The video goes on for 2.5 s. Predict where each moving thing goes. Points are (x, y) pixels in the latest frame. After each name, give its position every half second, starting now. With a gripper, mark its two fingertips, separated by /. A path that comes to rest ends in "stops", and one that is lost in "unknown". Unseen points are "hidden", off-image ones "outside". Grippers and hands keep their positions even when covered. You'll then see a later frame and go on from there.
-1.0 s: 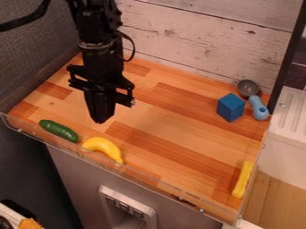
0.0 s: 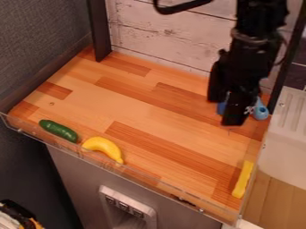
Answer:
black robot gripper: (214, 101)/(230, 124) (230, 88)/(253, 109) (233, 87)/(264, 106) (234, 93)/(260, 113) (234, 98)/(257, 117) (233, 100)/(258, 118)

